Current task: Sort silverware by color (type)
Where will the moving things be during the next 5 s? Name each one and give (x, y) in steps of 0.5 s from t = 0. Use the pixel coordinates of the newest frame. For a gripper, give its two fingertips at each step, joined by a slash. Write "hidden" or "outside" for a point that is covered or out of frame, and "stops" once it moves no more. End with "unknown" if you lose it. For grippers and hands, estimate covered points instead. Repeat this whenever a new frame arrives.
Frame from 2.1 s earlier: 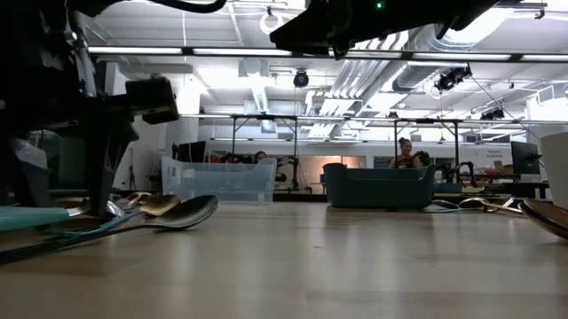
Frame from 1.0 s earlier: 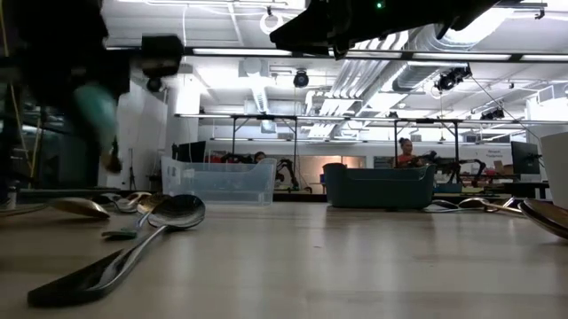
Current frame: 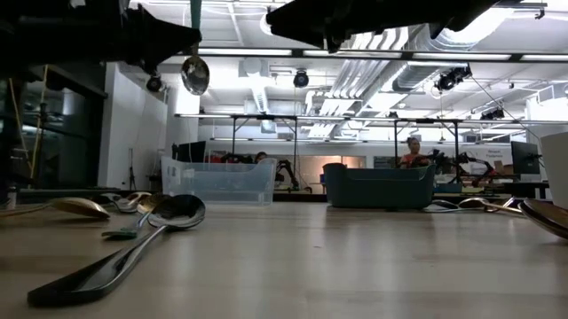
teal-handled spoon: (195, 48) (200, 48) (219, 56) (245, 62) (246, 62) (247, 62) (261, 67) (268, 70) stops
robot's left gripper: (201, 36)/(201, 35) (206, 34)/(206, 33) (222, 50)/(222, 49) (251, 63)/(251, 62) (251, 63)/(251, 63) (251, 66)/(250, 60) (237, 59)/(234, 47) (208, 50)/(205, 37) stops
robot's right gripper: (268, 22)/(272, 30) (261, 48)/(266, 55) (246, 26)/(251, 36) (238, 31)/(244, 42) (240, 37)/(241, 40) (240, 40)/(241, 42) (251, 45)/(252, 47) (255, 54)/(256, 56) stops

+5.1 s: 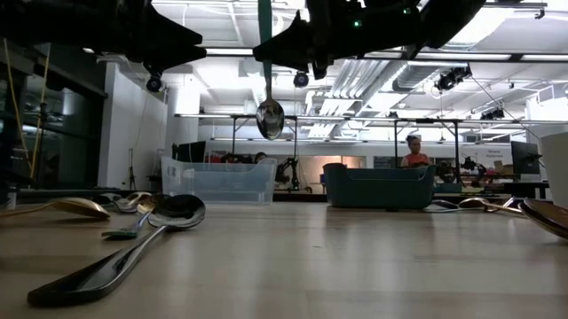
teal-handled spoon: (268, 70) (296, 66) (358, 121) (381, 156) (380, 160) hidden hidden hidden hidden hidden hidden
robot's left gripper: (206, 52)/(202, 40) (206, 53)/(202, 40) (206, 49)/(203, 37) (207, 49)/(203, 36) (206, 49)/(203, 36) (206, 49)/(203, 36) (206, 49)/(203, 37) (206, 49)/(203, 36) (206, 49)/(203, 36) (140, 132)/(114, 125) (122, 191)/(93, 199)
robot's right gripper: (255, 54)/(256, 56) (285, 65)/(287, 64) (345, 121)/(347, 121) (366, 161)/(368, 160) (364, 163)/(367, 161) (354, 135)/(358, 135) (305, 34)/(306, 45) (305, 29)/(306, 40) (305, 30)/(306, 40) stops

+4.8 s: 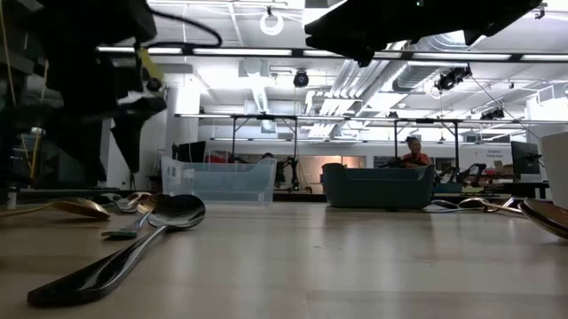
silver spoon: (114, 201) (114, 201) (114, 201) (115, 203) (124, 175) (136, 140) (191, 44) (197, 58) (197, 58) (212, 78) (213, 136)
robot's left gripper: (136, 171)/(106, 180) (120, 201)/(97, 209) (125, 192)/(99, 199) (123, 206)/(98, 211) (107, 209)/(106, 210) (129, 164)/(129, 164) outside (192, 16)/(192, 16) (192, 16)/(192, 15) (221, 54)/(221, 54) (237, 122)/(237, 122)

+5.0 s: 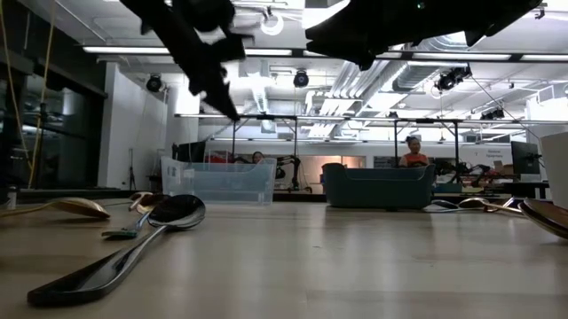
silver spoon: (213, 136) (199, 180) (199, 180) (199, 181) (199, 181) (200, 181) (207, 179) stops
robot's left gripper: (237, 122)/(237, 122) (228, 171)/(228, 172) (226, 173)/(223, 176) (227, 108)/(226, 107) (201, 70)/(192, 61) (195, 73)/(184, 66) (196, 54)/(183, 44) (139, 76)/(102, 76) (40, 175)/outside outside outside

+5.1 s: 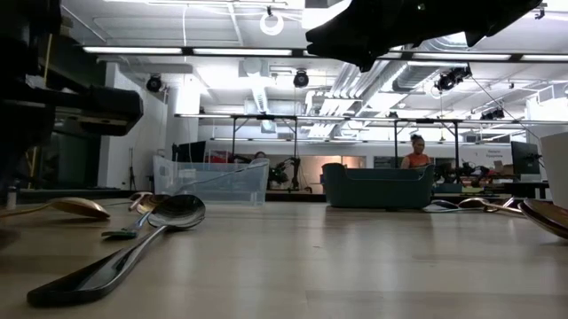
black spoon: hidden (31, 206) (127, 78) (179, 43) (186, 51) (189, 51) (191, 51) (193, 51) (208, 58) (220, 109) (227, 158)
robot's left gripper: outside (18, 209)/(14, 209) (172, 2)/(171, 2) (194, 41)/(194, 41) (196, 49)/(196, 49) (198, 47)/(198, 47) (202, 49)/(201, 49) (203, 49)/(203, 49) (211, 57)/(211, 57) (229, 114)/(229, 115) (225, 166)/(225, 166)

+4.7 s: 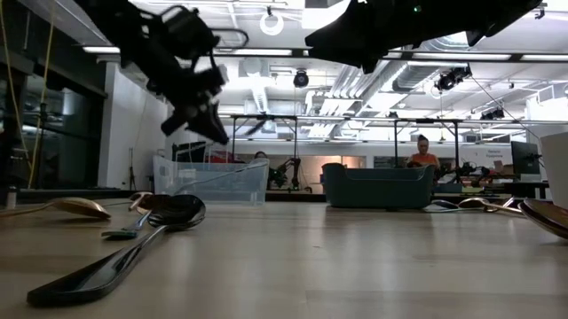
black spoon: (222, 139) (227, 171) (222, 196) stops
robot's left gripper: (226, 143)/(226, 143) (229, 169)/(229, 169) (228, 166)/(224, 171) (234, 96)/(233, 96) (205, 63)/(200, 57) stops
robot's right gripper: (306, 43)/(309, 53) (306, 43)/(309, 53) (306, 43)/(309, 53) (306, 43)/(309, 53) (306, 43)/(309, 53) (306, 44)/(309, 53) (306, 45)/(309, 55) (306, 45)/(309, 55) (306, 45)/(309, 55) (309, 59)/(314, 69) (371, 169)/(379, 169)

